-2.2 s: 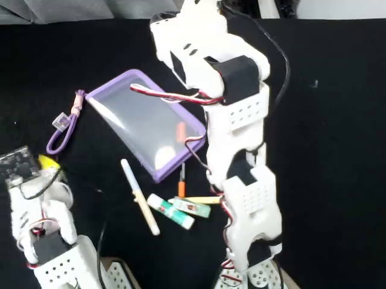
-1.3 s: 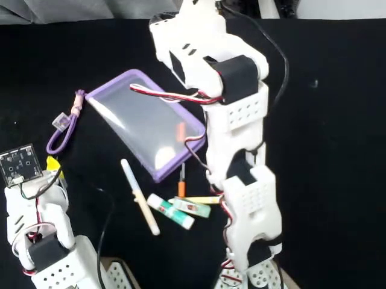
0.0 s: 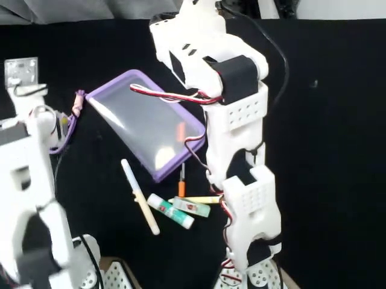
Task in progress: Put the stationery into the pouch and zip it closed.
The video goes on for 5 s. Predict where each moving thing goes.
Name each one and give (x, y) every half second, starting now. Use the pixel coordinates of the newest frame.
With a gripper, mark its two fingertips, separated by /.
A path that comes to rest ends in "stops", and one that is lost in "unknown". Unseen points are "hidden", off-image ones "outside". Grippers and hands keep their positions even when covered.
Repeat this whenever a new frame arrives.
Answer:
purple mesh zipper pouch: (147, 123) (147, 123) (147, 123) (148, 124) (146, 122) (130, 105) (108, 74) (115, 52) (142, 58) (149, 76) (149, 105)
left gripper: (61, 118)/(66, 119) (64, 95)/(72, 97) (74, 86)/(82, 91) (81, 90)/(87, 94) (85, 88)/(89, 91) (74, 62)/(78, 64) (69, 26)/(73, 28) (105, 20)/(110, 23) (138, 31)/(143, 35) (156, 63)/(161, 67) (148, 122)/(153, 126)
right gripper: (162, 16)/(169, 13) (162, 16)/(169, 13) (162, 16)/(169, 13) (165, 13)/(173, 11) (171, 10)/(178, 7) (184, 3)/(191, 1) (197, 2)/(203, 0) outside outside outside outside

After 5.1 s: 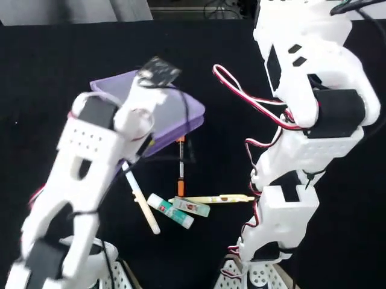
purple mesh zipper pouch: (148, 111) (138, 120) (131, 129) (130, 129) (130, 129) (130, 129) (130, 129) (130, 129) (130, 125) (130, 123) (130, 121)
left gripper: (147, 134)/(152, 138) (121, 155)/(128, 158) (93, 155)/(112, 158) (48, 152)/(83, 146) (7, 179)/(32, 166) (0, 208)/(2, 201) outside (0, 232)/(2, 228) stops
right gripper: outside outside (242, 7)/(249, 5) (219, 42)/(226, 39) (162, 105)/(169, 98) (118, 160)/(126, 147) (103, 201)/(112, 181) (102, 209)/(112, 190) (107, 197)/(112, 190) (110, 184)/(114, 178) (111, 169)/(117, 160)

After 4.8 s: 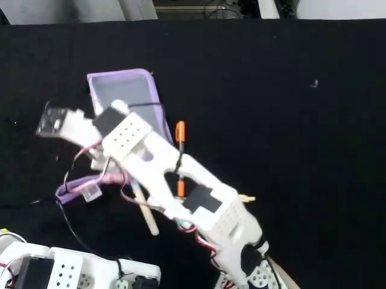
purple mesh zipper pouch: (130, 122) (130, 121) (129, 116) (129, 107) (132, 106) (136, 99) (138, 87) (138, 76) (135, 71) (133, 69) (134, 78)
left gripper: (0, 232)/(2, 229) (0, 233)/(2, 230) (0, 233)/(2, 230) (0, 233)/(2, 230) (0, 233)/(3, 229) (2, 228)/(6, 225) (25, 204)/(32, 202) (59, 169)/(75, 169) (75, 145)/(107, 145) (87, 126)/(131, 125) (84, 125)/(126, 123)
right gripper: (111, 176)/(115, 170) (110, 159)/(119, 144) (104, 186)/(116, 168) (107, 178)/(112, 169) (109, 163)/(112, 158) (112, 121)/(116, 117) (117, 89)/(121, 84) (121, 72)/(126, 67) (123, 67)/(128, 63) (124, 65)/(128, 61) (117, 73)/(122, 68)

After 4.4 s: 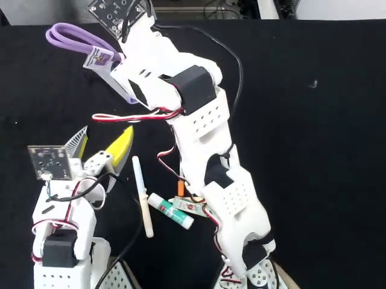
purple mesh zipper pouch: (133, 67) (134, 76) (135, 85) (135, 93) (132, 98) (128, 102) (125, 100) (125, 100) (127, 99) stops
left gripper: (88, 126)/(132, 126) (84, 125)/(127, 123) (81, 124)/(121, 121) (79, 123)/(113, 120) (80, 122)/(99, 120) (80, 122)/(85, 123) (80, 124)/(85, 125) (80, 124)/(85, 125) (85, 124)/(91, 125) (90, 124)/(95, 125) (90, 125)/(96, 126)
right gripper: (125, 64)/(129, 60) (119, 71)/(123, 67) (112, 79)/(117, 74) (107, 87)/(112, 83) (105, 98)/(110, 92) (101, 110)/(111, 96) (109, 102)/(123, 85) (116, 125)/(130, 109) (120, 134)/(135, 117) (121, 141)/(135, 124) (116, 142)/(118, 130)

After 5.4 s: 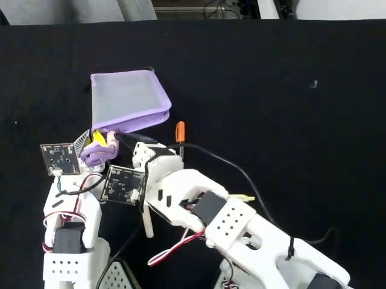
purple mesh zipper pouch: (128, 101) (130, 100) (130, 100) (128, 101) (128, 100) (128, 101) (128, 101) (128, 103) (130, 103) (133, 105) (150, 108)
left gripper: (90, 129)/(95, 130) (91, 127)/(96, 128) (90, 125)/(96, 126) (88, 126)/(94, 126) (88, 126)/(94, 126) (86, 124)/(92, 125) (86, 123)/(92, 124) (84, 123)/(90, 124) (87, 123)/(93, 124) (87, 121)/(93, 121) (102, 118)/(108, 120)
right gripper: (114, 138)/(116, 133) (120, 138)/(122, 133) (134, 133)/(136, 128) (148, 132)/(153, 125) (127, 149)/(144, 131) (113, 160)/(132, 140) (110, 163)/(126, 141) (109, 160)/(122, 138) (109, 157)/(112, 148) (110, 155)/(112, 150) (121, 162)/(126, 140)

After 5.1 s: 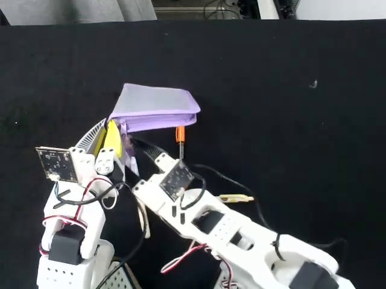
purple mesh zipper pouch: (154, 108) (155, 109) (155, 109) (158, 116) (162, 119) (162, 116) (163, 116) (163, 114) (163, 114) (145, 110) (133, 107)
left gripper: (106, 118)/(112, 120) (106, 118)/(112, 120) (107, 118)/(112, 120) (111, 123)/(116, 125) (113, 124)/(119, 126) (112, 123)/(118, 125) (114, 122)/(119, 124) (112, 121)/(118, 123) (112, 121)/(118, 123) (96, 118)/(102, 120) (86, 116)/(91, 117)
right gripper: (123, 164)/(130, 138) (124, 163)/(131, 138) (124, 162)/(132, 138) (125, 160)/(130, 144) (126, 160)/(131, 148) (130, 158)/(144, 139) (129, 161)/(138, 142) (128, 161)/(136, 142) (127, 160)/(132, 148) (134, 146)/(141, 135) (159, 128)/(163, 125)

